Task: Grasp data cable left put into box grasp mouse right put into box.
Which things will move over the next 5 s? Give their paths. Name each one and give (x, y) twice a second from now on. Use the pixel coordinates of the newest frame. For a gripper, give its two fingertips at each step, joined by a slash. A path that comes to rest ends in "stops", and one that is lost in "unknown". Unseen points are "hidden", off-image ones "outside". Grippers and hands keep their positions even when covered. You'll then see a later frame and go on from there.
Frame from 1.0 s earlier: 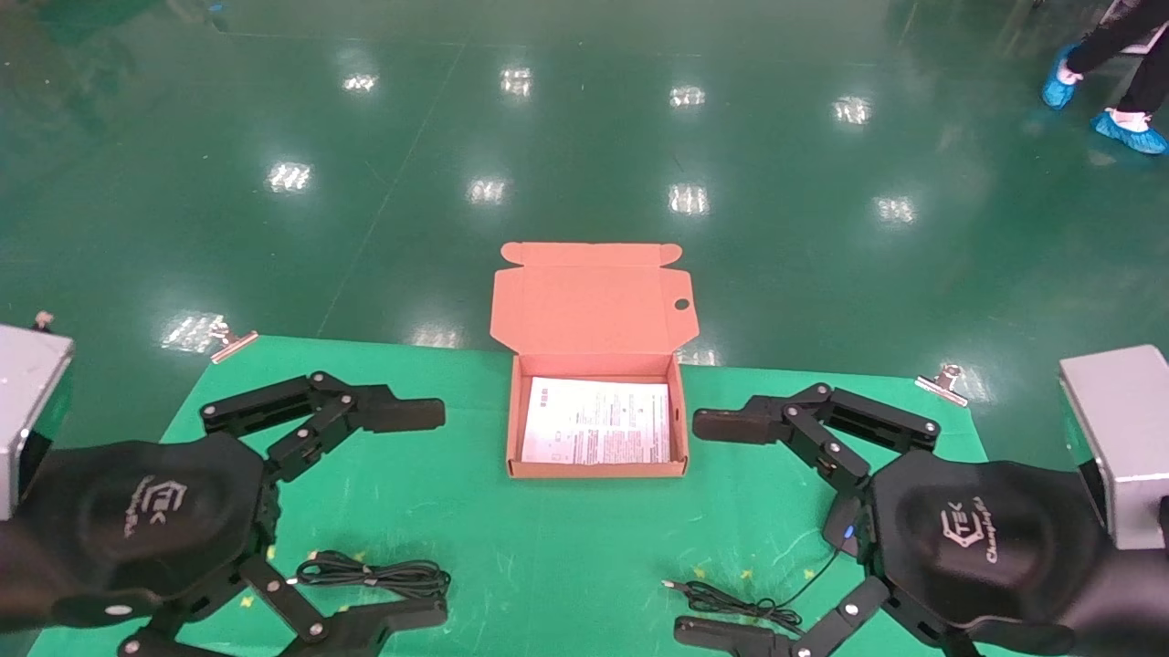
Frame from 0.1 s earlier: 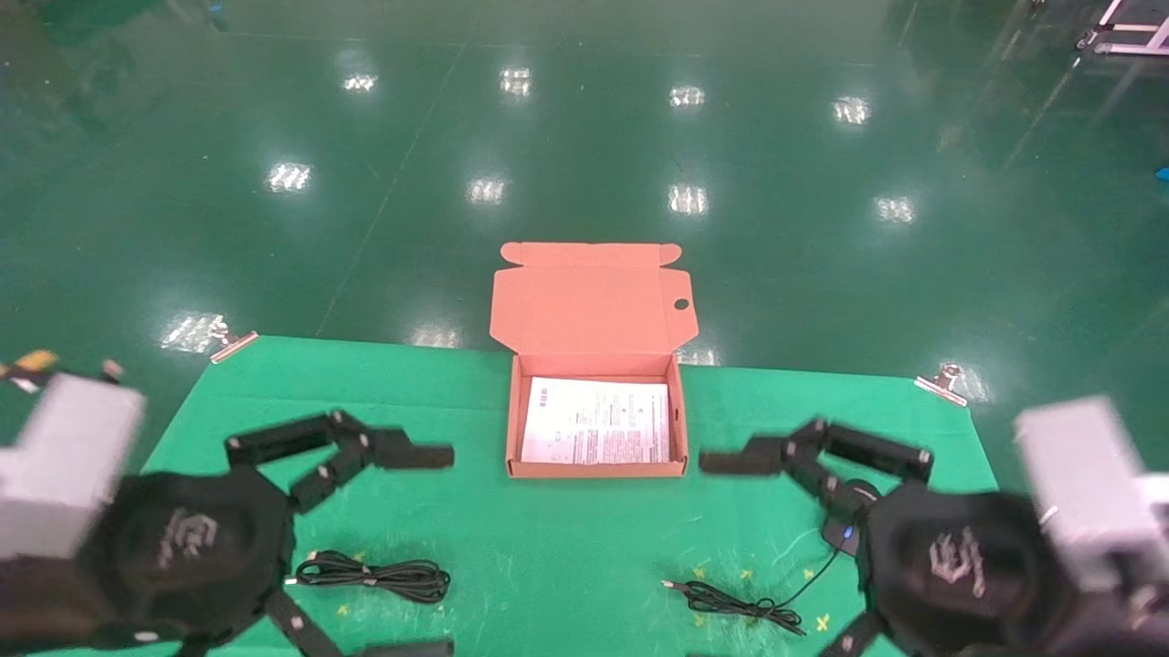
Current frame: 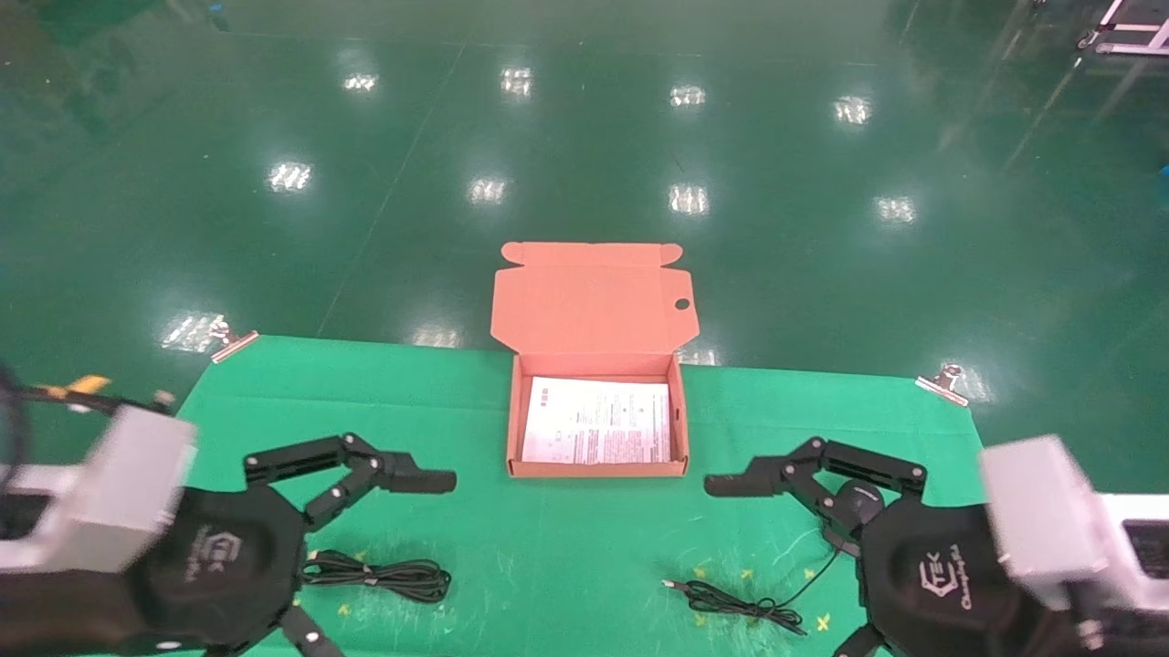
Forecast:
black coiled data cable: (374, 577) (374, 577) (374, 577) (374, 577) (374, 577) (374, 577) (374, 577) (375, 576) (382, 549) (410, 420) (438, 290)
black wired mouse: (851, 518) (851, 518) (851, 518) (851, 518) (851, 518) (851, 518) (851, 518) (851, 519) (829, 494) (728, 365) (627, 236)
robot's left gripper: (438, 649)/(445, 502) outside/(428, 547) (372, 634)/(400, 546) (360, 626)/(377, 547) (369, 620)/(376, 546) (367, 620)/(372, 549) (369, 616)/(373, 553) (373, 605)/(376, 565) (375, 591)/(376, 576) (377, 483)/(377, 473) (427, 314)/(426, 304)
robot's right gripper: (724, 655)/(723, 509) outside/(768, 564) outside/(793, 585) outside/(778, 592) outside/(761, 593) outside/(768, 590) outside/(769, 594) (781, 651)/(769, 607) (775, 632)/(771, 618) (785, 466)/(785, 462) (691, 204)/(692, 199)

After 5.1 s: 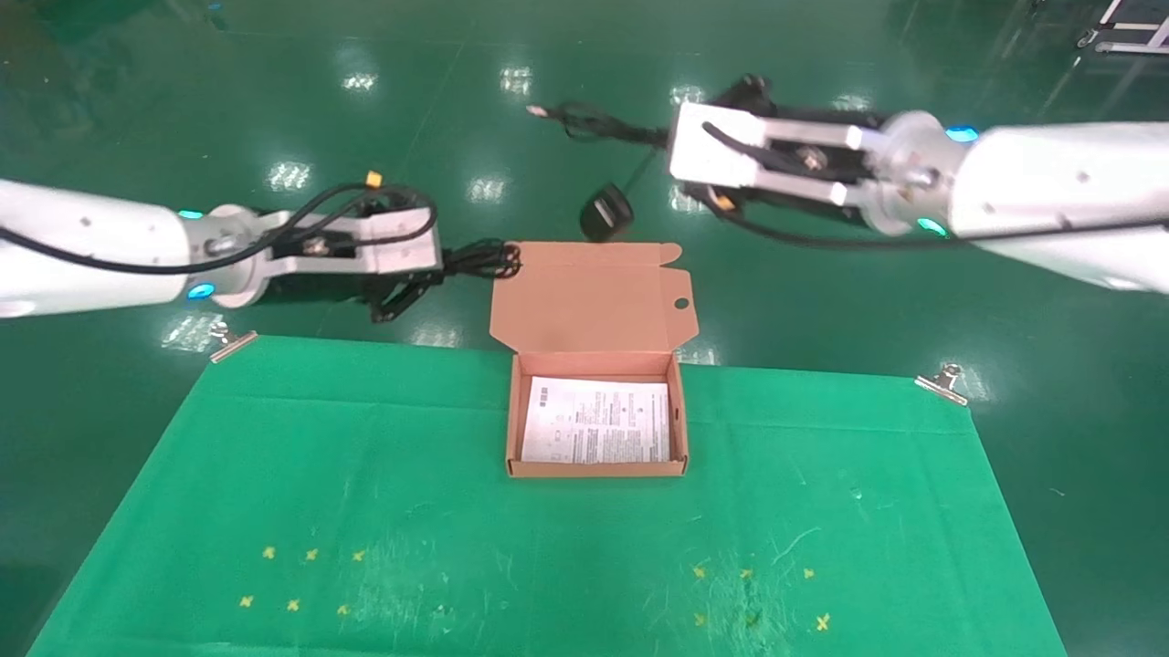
black coiled data cable: (444, 265) (435, 224) (393, 255) (351, 283) (364, 294) (401, 314) (454, 339) (567, 381) (608, 414) (601, 442) (601, 442)
black wired mouse: (606, 210) (612, 265) (577, 320) (563, 381) (555, 392) (567, 399) stops
robot's left gripper: (434, 290)/(434, 280) (432, 240)/(431, 230) (386, 272)/(385, 263) (340, 302)/(339, 293) (339, 303)/(337, 294) (355, 311)/(353, 301) (455, 352)/(455, 343) (566, 391)/(566, 382) (601, 403)/(601, 394) (591, 376)/(592, 357) (574, 331)/(569, 284)
robot's right gripper: (668, 177)/(669, 171) (616, 162)/(616, 157) (576, 236)/(576, 231) (559, 304)/(559, 299) (599, 361)/(600, 357) (612, 372)/(613, 365) (664, 335)/(670, 311) (733, 328)/(751, 274) (748, 339)/(771, 269) (748, 315)/(772, 242) (746, 276)/(767, 195)

